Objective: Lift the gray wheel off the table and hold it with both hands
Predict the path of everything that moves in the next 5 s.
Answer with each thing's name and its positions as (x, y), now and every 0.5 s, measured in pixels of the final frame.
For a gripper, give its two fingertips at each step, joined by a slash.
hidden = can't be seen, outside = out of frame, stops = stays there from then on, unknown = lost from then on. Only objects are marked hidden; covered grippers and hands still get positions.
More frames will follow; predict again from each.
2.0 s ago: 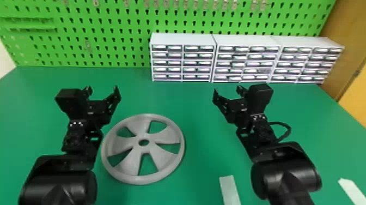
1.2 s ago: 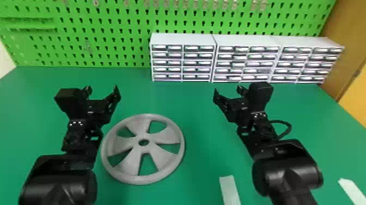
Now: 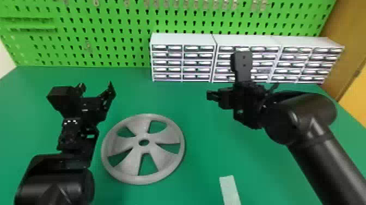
robot's left gripper: (87, 82)/(111, 81) (81, 80)/(105, 79) (77, 77)/(103, 76) (75, 72)/(101, 72) (75, 68)/(102, 69) (73, 66)/(100, 67) (73, 63)/(100, 65) (71, 60)/(99, 62) (67, 57)/(95, 59) (33, 63)/(63, 64) (35, 61)/(65, 62)
robot's right gripper: (210, 90)/(229, 88) (193, 103)/(211, 102) (182, 122)/(199, 122) (178, 129)/(195, 131) (171, 132)/(188, 134) (169, 137)/(186, 139) (169, 142)/(186, 143) (170, 145)/(187, 146) (169, 148)/(186, 149) (168, 147)/(185, 148) (170, 149)/(182, 150)

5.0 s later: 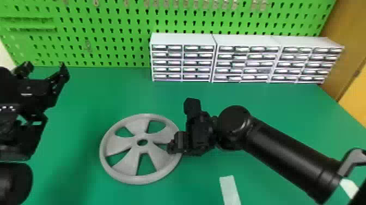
gray spoked wheel: (141, 148) (136, 158) (137, 155) (141, 146) (144, 137) (146, 123) (150, 105) (154, 90) (157, 83) (161, 77) (164, 71)
robot's left gripper: (35, 61)/(65, 62) (39, 59)/(69, 60) (39, 57)/(68, 59) (39, 58)/(68, 59) (41, 58)/(70, 59) (46, 60)/(75, 61) (50, 64)/(78, 64) (55, 67)/(82, 66) (65, 71)/(91, 70) (73, 74)/(99, 73) (81, 77)/(105, 75)
robot's right gripper: (170, 149)/(182, 150) (174, 150)/(178, 150) (175, 150)/(178, 150) (177, 145)/(180, 145) (180, 131)/(183, 131) (183, 115)/(186, 115) (185, 97)/(189, 97) (191, 83)/(194, 83) (199, 66)/(202, 66) (206, 65)/(210, 64) (208, 68)/(212, 67)

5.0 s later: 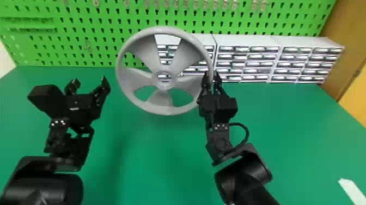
gray spoked wheel: (164, 71) (165, 70) (165, 69) (160, 65) (154, 65) (149, 66) (150, 65) (148, 66) stops
robot's left gripper: (81, 77)/(105, 75) (92, 84)/(116, 81) (107, 93)/(130, 91) (107, 97)/(128, 94) (106, 94)/(126, 90) (109, 90)/(127, 87) (109, 91)/(124, 87) (112, 89)/(117, 87) stops
robot's right gripper: (208, 68)/(212, 67) (209, 70)/(213, 69) (209, 66)/(214, 66) (206, 63)/(210, 63) (198, 64)/(202, 64) (198, 64)/(202, 64) (198, 63)/(203, 63) (197, 63)/(202, 63) stops

